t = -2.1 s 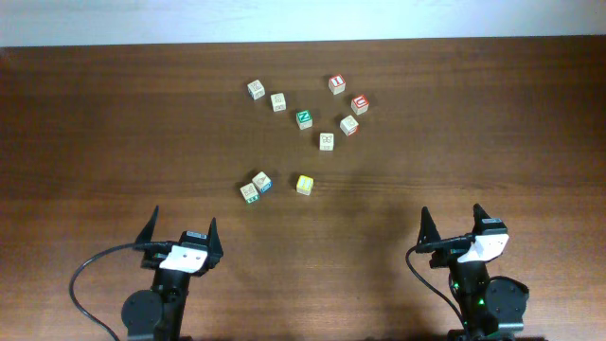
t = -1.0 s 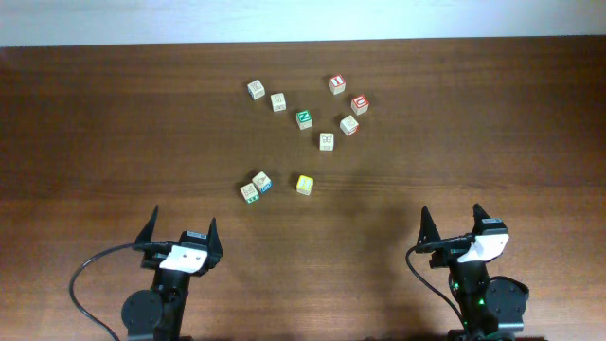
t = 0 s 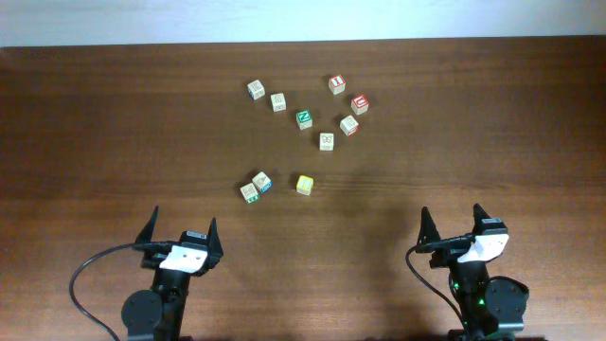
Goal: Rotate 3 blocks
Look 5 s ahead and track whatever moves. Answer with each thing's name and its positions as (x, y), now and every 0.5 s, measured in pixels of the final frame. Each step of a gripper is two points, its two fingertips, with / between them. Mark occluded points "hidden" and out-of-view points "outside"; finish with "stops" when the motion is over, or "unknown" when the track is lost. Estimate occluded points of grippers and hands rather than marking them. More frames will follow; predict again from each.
wooden block with yellow face: (305, 185) (305, 185) (305, 185) (305, 185) (305, 185) (305, 185) (305, 185) (305, 185) (326, 189) hidden hidden
robot's left gripper: (159, 208)/(211, 219) (159, 208)/(211, 219) (157, 206)/(210, 216) (145, 210)/(199, 210) (139, 212)/(191, 206) (153, 149)/(205, 153) (174, 133)/(219, 132) (141, 153)/(179, 136) (138, 158)/(183, 136) stops
robot's right gripper: (426, 208)/(473, 205) (426, 208)/(473, 205) (426, 208)/(473, 205) (423, 209)/(470, 204) (430, 204)/(480, 196) (412, 166)/(456, 156) (296, 147)/(326, 143) (298, 172)/(321, 174) (322, 181)/(332, 181) (312, 156)/(335, 152) (254, 179)/(274, 168)

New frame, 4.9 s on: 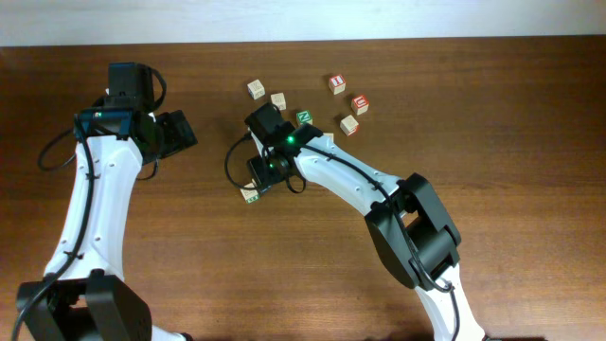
wooden block with green side: (249, 193) (250, 193) (246, 195) (246, 195) (246, 195) (246, 195) hidden (300, 178) (309, 178) (314, 178) (314, 178)
wooden block with blue side: (262, 182) hidden hidden (317, 182) (320, 178) (315, 182) hidden (322, 178) (330, 177) (336, 176) (336, 176)
wooden block with yellow face: hidden hidden hidden (337, 183) (340, 183) hidden (340, 183) (340, 183) (346, 184) stops
robot's right gripper: (255, 177)/(276, 167) (256, 182)/(269, 174) (258, 185)/(269, 178) (308, 185)/(318, 185) (314, 179)/(330, 179) (236, 179)/(261, 169) (241, 196)/(257, 188) (289, 178)/(301, 177) (306, 178)/(325, 178) (347, 156)/(366, 157) (362, 182)/(375, 185)

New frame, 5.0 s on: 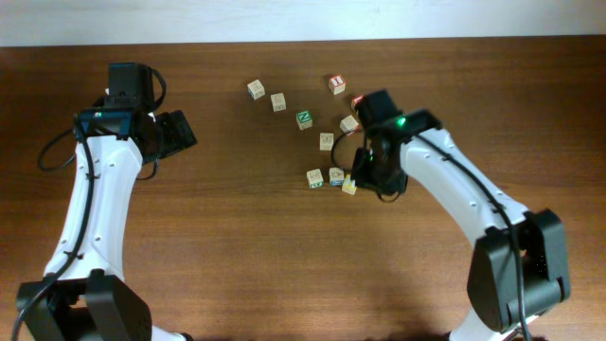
wooden block with green side: (314, 178) (314, 178) (314, 178) (314, 178) (307, 179) (291, 181) (285, 182) stops
wooden block with blue side: (336, 176) (336, 176) (336, 176) (333, 176) (321, 177) (305, 178) (298, 180) stops
wooden block with yellow face: (350, 185) hidden hidden (347, 177) (335, 176) (319, 177) (312, 178) stops
robot's left gripper: (138, 158)/(183, 136) (138, 158)/(183, 136) (138, 158)/(183, 136) (137, 158)/(183, 136) (137, 158)/(183, 136) (137, 158)/(183, 136) (137, 158)/(183, 136) (137, 158)/(183, 136) (139, 156)/(184, 135) (220, 163)/(220, 163) (263, 177)/(263, 177)
robot's right gripper: (362, 182)/(375, 185) (351, 195)/(351, 195) (350, 186)/(350, 186) (363, 175)/(365, 175) (338, 174)/(340, 174) (314, 155)/(328, 154) (297, 158)/(310, 156) (299, 167)/(311, 166) (327, 113)/(345, 113) (345, 164)/(353, 164) (322, 180)/(327, 180)

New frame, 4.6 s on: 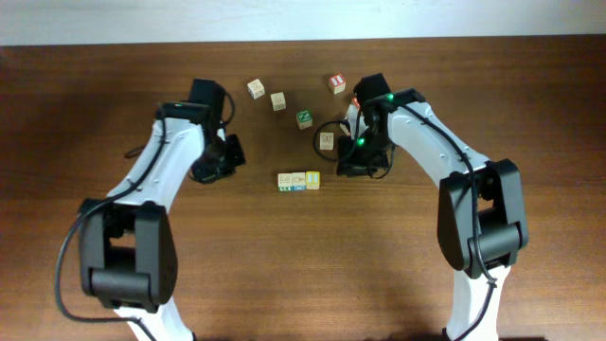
wooden block with blue side: (298, 181) (298, 181) (298, 181) (298, 181) (301, 182) (300, 182) (298, 181) (296, 181) (288, 181) (279, 181) (278, 181)
wooden block with yellow face: (312, 180) (312, 180) (312, 180) (312, 180) (315, 180) (314, 180) (312, 180) (311, 180) (295, 178) (280, 176) (278, 173)
robot's left gripper: (231, 171)/(231, 171) (271, 178)/(271, 178) (276, 175)/(276, 175) (276, 177)/(276, 177) (280, 179)/(280, 179) (280, 182)/(280, 182) (279, 181)/(279, 181) (277, 180)/(277, 180) (265, 179)/(265, 179) (247, 168)/(247, 168) (217, 129)/(217, 129)
robot's right gripper: (338, 172)/(346, 172) (322, 181)/(327, 181) (323, 180)/(327, 180) (324, 171)/(325, 171) (323, 176)/(323, 176) (323, 180)/(323, 180) (321, 180)/(321, 180) (317, 180)/(318, 180) (297, 171)/(297, 171) (281, 176)/(281, 176) (281, 132)/(292, 131)

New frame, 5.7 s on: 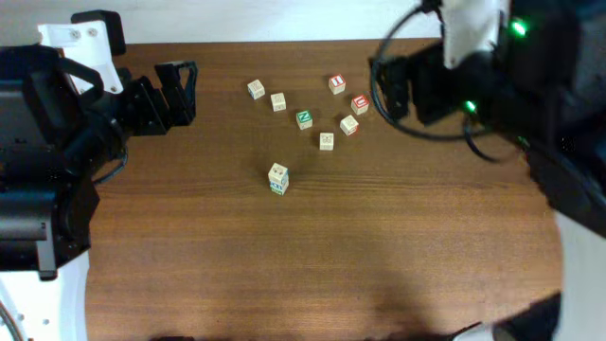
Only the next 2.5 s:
robot's left gripper: (132, 77)/(193, 71) (132, 78)/(193, 72) (133, 78)/(193, 72) (127, 94)/(189, 88) (142, 200)/(198, 202) (146, 213)/(199, 215)
robot's right gripper: (370, 66)/(436, 34) (428, 201)/(481, 193) (431, 208)/(482, 205) stops

